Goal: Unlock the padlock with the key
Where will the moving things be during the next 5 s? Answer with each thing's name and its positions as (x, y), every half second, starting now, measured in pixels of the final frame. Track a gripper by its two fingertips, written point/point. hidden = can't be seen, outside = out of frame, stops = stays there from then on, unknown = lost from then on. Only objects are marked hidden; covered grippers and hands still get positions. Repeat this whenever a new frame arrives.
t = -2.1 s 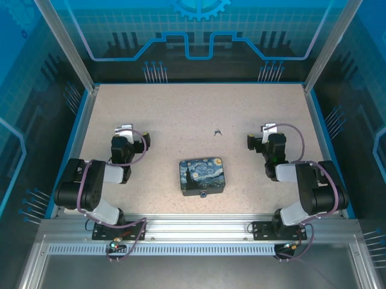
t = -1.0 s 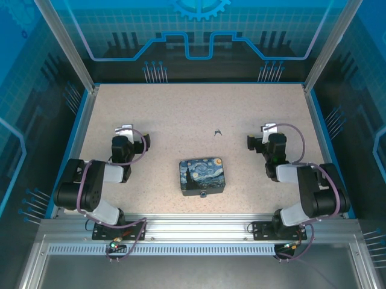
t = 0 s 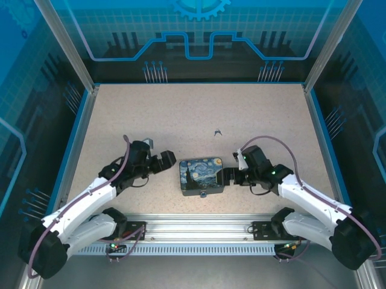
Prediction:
Starry Night tin box: (202, 176) (199, 174) (188, 166) (185, 153) (191, 150) stops
small metal padlock: (203, 194) (202, 192) (192, 183) (187, 169) (195, 166) stops
robot's left gripper: (156, 165)/(173, 158) (169, 174)/(185, 165) (168, 166)/(184, 155) (166, 155)/(181, 144) (171, 155)/(185, 144) (162, 149)/(176, 138) (161, 149)/(175, 138) (162, 148)/(177, 137) (164, 147)/(178, 137) stops
robot's right gripper: (219, 178)/(236, 177) (216, 180)/(226, 181) (206, 170)/(211, 171) (195, 152)/(207, 154) (205, 123)/(218, 127) (212, 130)/(222, 129) (216, 133)/(224, 129) (216, 135)/(224, 131) (216, 133)/(222, 130) (217, 133)/(218, 132) (227, 146)/(228, 146)

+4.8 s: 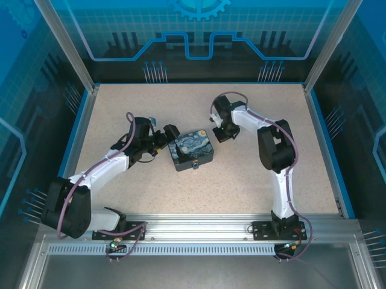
robot's left gripper: (164, 145)/(178, 133) (169, 148)/(182, 137) (172, 150)/(186, 139) stops
robot's right gripper: (222, 140)/(222, 140) (229, 167)/(230, 167) (209, 186)/(221, 181) (209, 186)/(221, 181) (204, 185)/(215, 180) (205, 186)/(213, 182) (211, 194)/(220, 187) (206, 189)/(215, 180) (204, 189)/(212, 181) (205, 187)/(210, 183) (218, 186)/(221, 184)

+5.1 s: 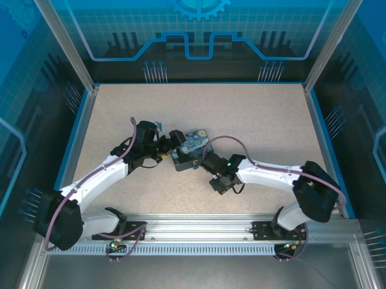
small keys on a ring: hidden hidden (224, 187) (224, 187) (224, 187) (224, 187) (224, 187) (222, 186) (213, 177) (213, 176) (213, 162)
robot's left gripper: (170, 151)/(184, 140) (170, 151)/(184, 140) (170, 150)/(184, 139) (174, 149)/(187, 137) (176, 148)/(189, 136) (177, 148)/(190, 136) (176, 147)/(189, 135) (176, 147)/(188, 135) (174, 149)/(187, 137) (179, 150)/(191, 138) (195, 151)/(201, 147)
robot's right gripper: (220, 186)/(223, 184) (222, 186)/(230, 182) (223, 181)/(231, 182) (226, 184)/(233, 190) (225, 184)/(231, 190) (225, 186)/(231, 191) (226, 187)/(231, 191) (225, 186)/(225, 186) (215, 177)/(215, 177) (216, 179)/(216, 179) (217, 163)/(217, 163)

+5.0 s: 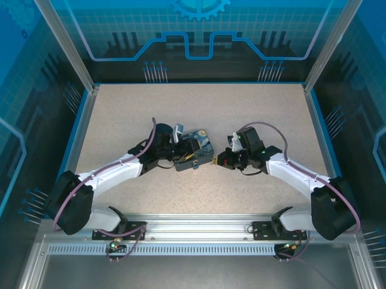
small keys on a ring: (213, 162) (210, 155) (209, 153) (210, 153) (211, 151) (216, 145) (218, 138) (220, 132) stops
robot's left gripper: (196, 151)/(201, 147) (202, 153)/(206, 150) (207, 151)/(211, 148) (208, 150)/(210, 148) (210, 149)/(210, 149) (214, 140)/(215, 140) (216, 137)/(217, 137) (219, 128)/(219, 128) (219, 129)/(219, 129) (219, 129)/(219, 129) (214, 130)/(219, 127)
robot's right gripper: (216, 162)/(217, 162) (213, 156)/(213, 156) (212, 154)/(213, 154) (212, 154)/(213, 154) (214, 153)/(217, 155) (229, 145)/(235, 150) (227, 131)/(230, 134) (222, 129)/(223, 131) (221, 129)/(222, 130) stops

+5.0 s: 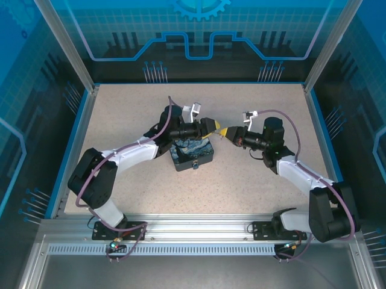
small keys on a ring: (219, 134) (220, 133) (218, 133) (218, 133) (219, 132) (218, 128) (217, 126) (217, 126) (216, 127) (215, 128) hidden

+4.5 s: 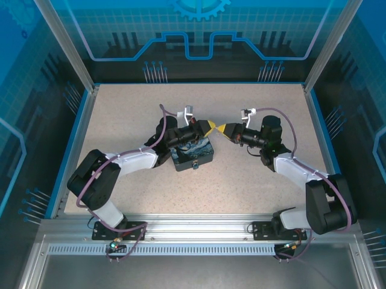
Starry Night tin box: (191, 150) (191, 150) (191, 150) (191, 150) (191, 149) (190, 146) (191, 144) (192, 143) stops
robot's left gripper: (214, 126)/(215, 126) (213, 129)/(215, 125) (192, 138)/(203, 130) (181, 174)/(198, 173) (189, 172)/(206, 175) (188, 166)/(206, 170) (191, 163)/(209, 168) (194, 160)/(210, 161) (194, 158)/(208, 156) (198, 161)/(212, 159) (197, 160)/(208, 157)
robot's right gripper: (219, 128)/(219, 128) (219, 129)/(219, 129) (222, 138)/(222, 138) (216, 144)/(216, 144) (213, 139)/(213, 139) (201, 135)/(201, 135) stops

